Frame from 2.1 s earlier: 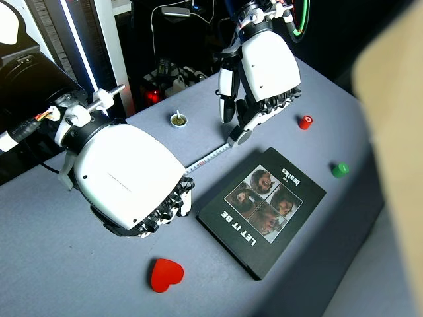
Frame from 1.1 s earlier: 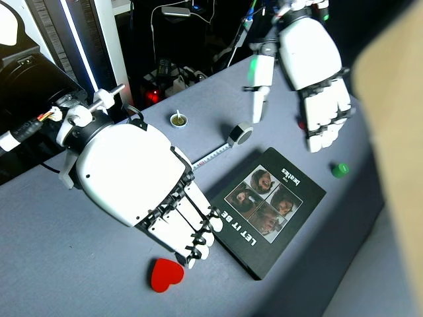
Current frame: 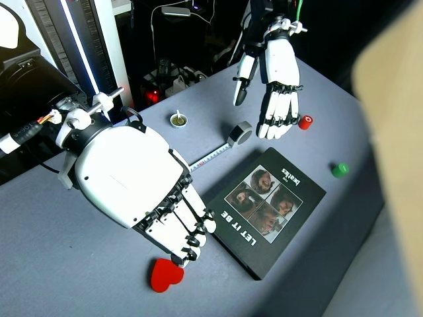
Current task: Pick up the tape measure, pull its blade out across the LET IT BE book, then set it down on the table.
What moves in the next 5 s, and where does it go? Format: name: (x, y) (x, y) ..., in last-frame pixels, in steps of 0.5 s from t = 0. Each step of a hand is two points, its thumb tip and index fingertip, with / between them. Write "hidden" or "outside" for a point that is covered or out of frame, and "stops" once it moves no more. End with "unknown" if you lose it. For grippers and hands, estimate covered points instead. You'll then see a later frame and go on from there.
grey tape measure: (239, 135) (239, 135) (239, 135) (238, 135) (241, 133) (254, 130) (267, 127) (290, 129) (299, 130) (307, 131) (307, 131)
left robot hand: (185, 178)/(211, 228) (185, 178)/(211, 228) (185, 178)/(211, 228) (185, 178)/(211, 228) (190, 176)/(216, 225) (213, 165)/(239, 212) (236, 154)/(261, 199) (266, 150)/(287, 187) (277, 160)/(298, 186) (275, 163)/(294, 187) (279, 167)/(298, 190)
right robot hand: (237, 104)/(261, 137) (227, 112)/(251, 145) (228, 118)/(251, 148) (224, 119)/(245, 150) (227, 121)/(247, 150) (241, 121)/(256, 147) (255, 120)/(266, 143) (279, 123)/(291, 145) (288, 126)/(301, 148) (297, 125)/(311, 147) (296, 125)/(310, 147)

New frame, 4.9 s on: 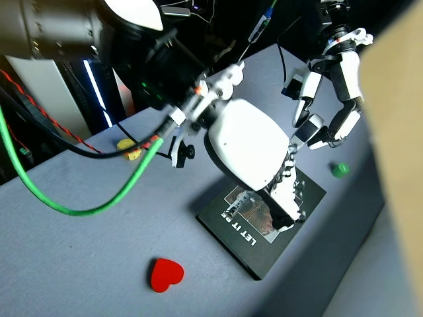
left robot hand: (279, 166)/(298, 190) (279, 170)/(297, 191) (274, 173)/(292, 193) (271, 175)/(288, 196) (270, 176)/(287, 196) (262, 184)/(267, 196) (262, 185)/(266, 198) (260, 188)/(265, 201) (258, 192)/(263, 206) (255, 197)/(261, 211) (251, 209)/(257, 225)

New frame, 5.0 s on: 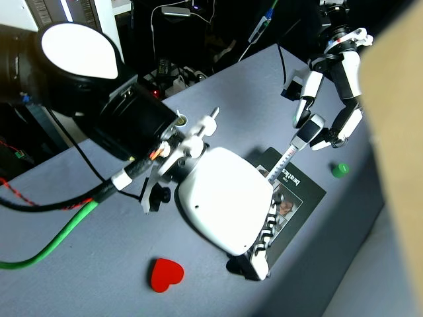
grey tape measure: (308, 131) (309, 131) (310, 132) (309, 132) (308, 131) (308, 131) (307, 131) (312, 135) (317, 140) (319, 144) (317, 145)
left robot hand: (251, 209)/(257, 225) (247, 228)/(253, 244) (240, 249)/(247, 264) (234, 265)/(241, 279) (230, 268)/(237, 283) (227, 263)/(234, 278) (234, 245)/(266, 299) (248, 221)/(296, 306) (253, 204)/(297, 286) (253, 189)/(288, 262) (252, 188)/(286, 259)
right robot hand: (296, 127)/(312, 148) (297, 127)/(313, 149) (298, 127)/(314, 149) (298, 127)/(314, 149) (296, 126)/(313, 148) (296, 127)/(312, 148) (296, 126)/(312, 148) (301, 129)/(316, 150) (307, 134)/(320, 155) (310, 138)/(322, 158) (308, 139)/(319, 158)

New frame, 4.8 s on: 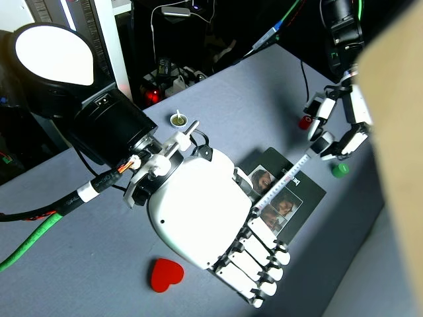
grey tape measure: (320, 145) (313, 145) (313, 145) (313, 145) (313, 145) (312, 145) (310, 145) (309, 143) (293, 122) (262, 127) (264, 128)
right robot hand: (311, 139)/(322, 158) (304, 139)/(314, 157) (304, 139)/(314, 158) (305, 140)/(314, 159) (305, 139)/(314, 158) (304, 139)/(313, 158) (302, 139)/(310, 158) (302, 136)/(309, 155) (284, 114)/(294, 135) (256, 120)/(263, 139) (257, 122)/(264, 139)

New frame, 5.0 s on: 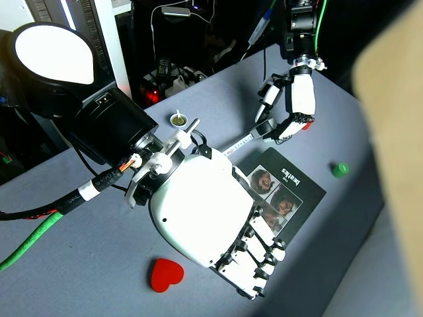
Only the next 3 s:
grey tape measure: (264, 128) (267, 134) (271, 139) (273, 143) stops
left robot hand: (250, 190)/(280, 256) (249, 190)/(279, 256) (249, 190)/(278, 255) (246, 187)/(273, 247) (239, 182)/(261, 228) (236, 179)/(249, 215) (233, 176)/(237, 201)
right robot hand: (257, 122)/(264, 139) (263, 121)/(280, 145) (268, 121)/(296, 150) (287, 126)/(324, 159) (313, 136)/(352, 167) (289, 131)/(320, 145) (266, 125)/(288, 124)

